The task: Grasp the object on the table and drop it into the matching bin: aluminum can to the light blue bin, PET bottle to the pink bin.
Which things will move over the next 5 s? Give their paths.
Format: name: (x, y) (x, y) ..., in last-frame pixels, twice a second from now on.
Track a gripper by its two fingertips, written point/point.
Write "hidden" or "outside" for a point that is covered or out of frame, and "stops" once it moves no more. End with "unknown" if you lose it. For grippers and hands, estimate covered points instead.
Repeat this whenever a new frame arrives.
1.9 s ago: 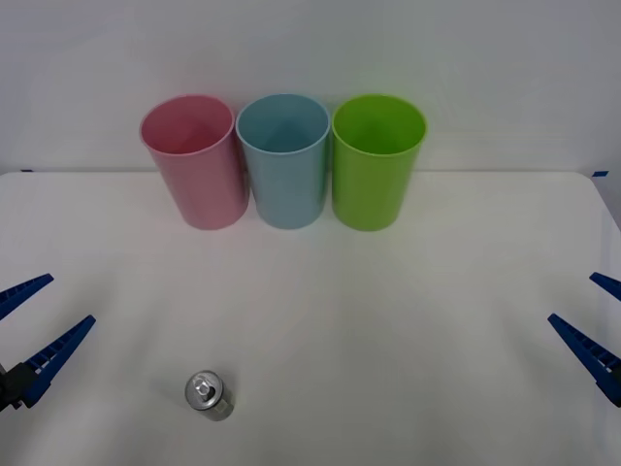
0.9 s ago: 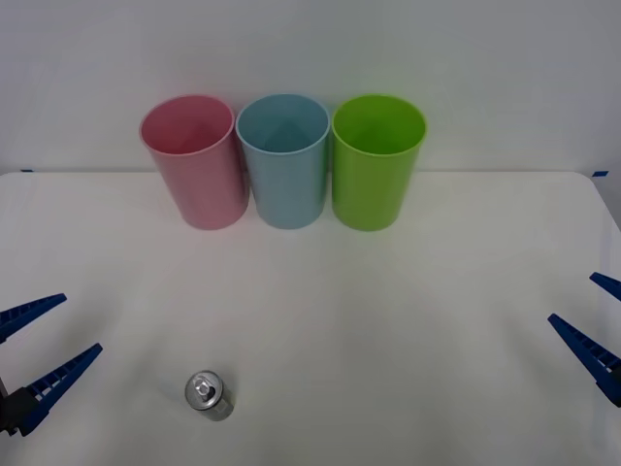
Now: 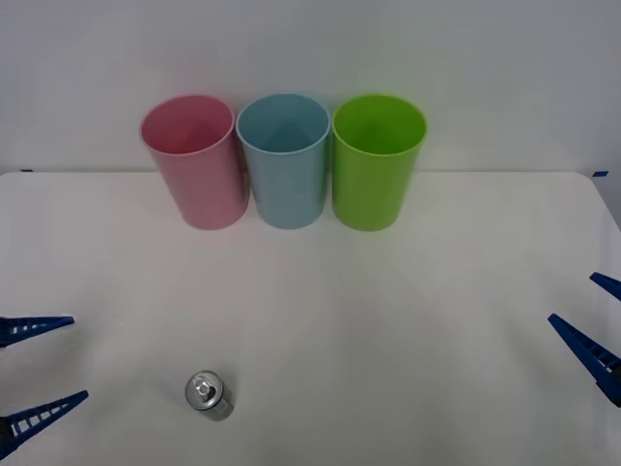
robot's left gripper: (83, 392)/(70, 325) (101, 408)/(99, 336) (115, 429)/(119, 355) (145, 436)/(144, 362) (159, 428)/(157, 355) (179, 430)/(179, 358) (196, 436)/(195, 364) (217, 436)/(212, 366) (232, 433)/(224, 365) (231, 418)/(226, 375) (227, 397)/(227, 392)

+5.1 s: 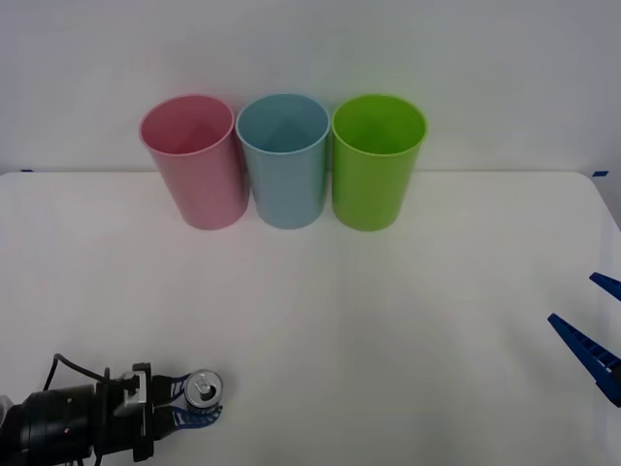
aluminum can: (205, 393) (179, 389) (149, 373) (128, 346) (120, 311) (120, 271) (139, 220) (164, 169) (194, 121) (216, 86) (237, 57)
robot's left gripper: (224, 398)/(223, 393) (201, 392)/(200, 387) (175, 369)/(173, 364) (142, 342)/(139, 339) (127, 318)/(124, 314) (143, 258)/(140, 255) (159, 212)/(157, 210) (186, 156)/(183, 154) (213, 111)/(209, 109) (233, 75)/(229, 73) (256, 49)/(252, 47)

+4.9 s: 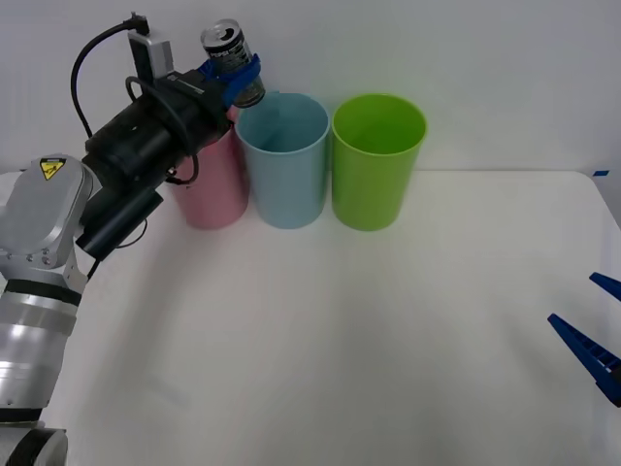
aluminum can: (233, 63) (247, 42) (263, 81) (278, 124) hidden hidden hidden hidden hidden hidden hidden
robot's left gripper: (250, 53)/(246, 52) (264, 33)/(260, 32) (266, 29)/(262, 28) (284, 34)/(247, 22) (295, 37)/(242, 20) (293, 41)/(241, 26) (279, 59)/(229, 45) (241, 95)/(193, 82) (198, 138)/(153, 121) (155, 187)/(113, 164) (107, 240)/(68, 206)

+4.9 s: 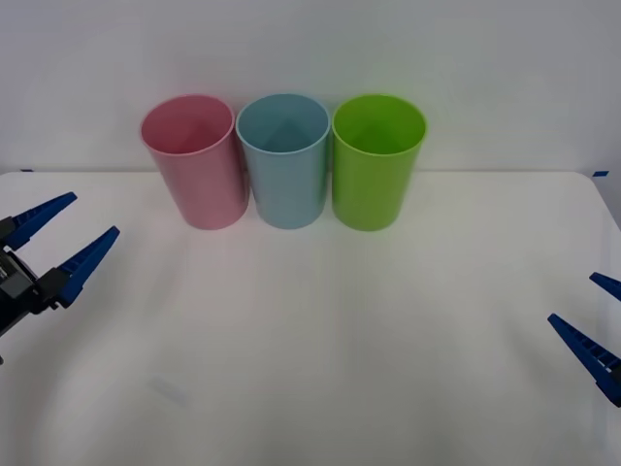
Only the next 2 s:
robot's left gripper: (112, 233)/(72, 200) (72, 286)/(32, 243) (34, 325)/outside (2, 356)/outside outside

